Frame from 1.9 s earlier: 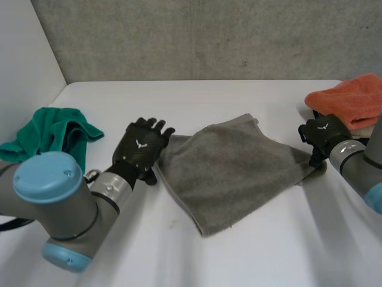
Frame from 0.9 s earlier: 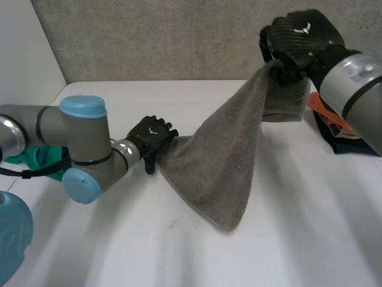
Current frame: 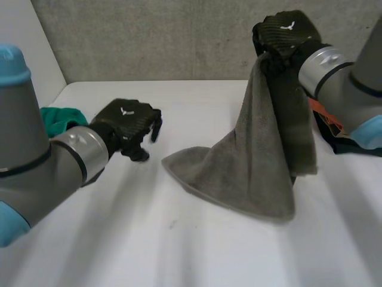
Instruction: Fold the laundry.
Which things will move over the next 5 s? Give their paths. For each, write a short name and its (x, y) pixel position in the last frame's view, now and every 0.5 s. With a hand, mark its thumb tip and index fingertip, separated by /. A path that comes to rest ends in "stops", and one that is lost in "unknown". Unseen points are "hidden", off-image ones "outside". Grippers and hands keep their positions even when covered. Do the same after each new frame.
gray towel: (257, 155) (233, 102) (206, 154) (193, 170) (162, 153) (170, 146) (212, 136) (209, 160) (209, 159) (205, 157) (227, 145)
left robot hand: (145, 158)/(153, 141) (159, 184)/(176, 136) (150, 159)/(155, 143) (128, 170)/(134, 155) (117, 102)/(124, 87) (119, 94)/(126, 79) (124, 126)/(128, 114) (146, 159)/(156, 117) (114, 175)/(131, 130) (106, 180)/(124, 136) (118, 178)/(128, 160)
right robot hand: (267, 67)/(260, 54) outside (256, 49)/(249, 35) (237, 114)/(230, 93) (244, 166)/(236, 120) (238, 141)/(233, 115) (257, 93)/(249, 78) (240, 129)/(224, 81) (269, 194)/(253, 155) (264, 178)/(255, 160) (306, 80)/(294, 68)

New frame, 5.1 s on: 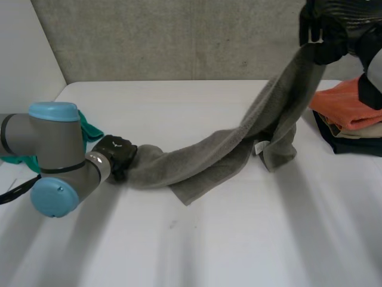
gray towel: (233, 142) (195, 156) (172, 164) (168, 163) (159, 159) (186, 170) (224, 184) (182, 43) (185, 108) (188, 131) (191, 148)
left robot hand: (121, 178)/(130, 166) (97, 141)/(103, 130) (80, 120)/(85, 110) (76, 122)/(82, 112) (72, 124)/(77, 114) (81, 140)/(87, 131) (93, 160)/(100, 152) (75, 37)/(80, 28) (88, 108)/(93, 98) (91, 130)/(96, 120) (84, 162)/(92, 152)
right robot hand: (318, 58)/(304, 45) (331, 94)/(320, 84) (306, 151)/(295, 119) (276, 184)/(261, 148) (265, 167)/(255, 146) (285, 164)/(274, 149) (312, 167)/(299, 154) (304, 57)/(298, 43) (288, 140)/(281, 123) (286, 162)/(281, 148) (306, 174)/(296, 164)

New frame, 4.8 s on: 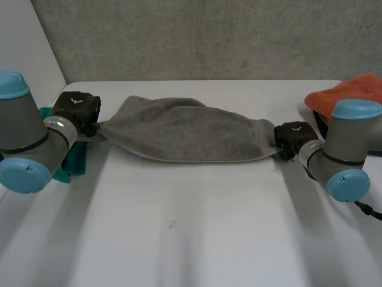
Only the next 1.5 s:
gray towel: (188, 130) (195, 174) (199, 101) (190, 47)
left robot hand: (91, 133)/(95, 123) (75, 205)/(87, 195) (74, 56)/(81, 46) (81, 41)/(83, 29)
right robot hand: (285, 157)/(279, 147) (338, 200)/(322, 189) (328, 47)/(321, 40) (302, 44)/(298, 30)

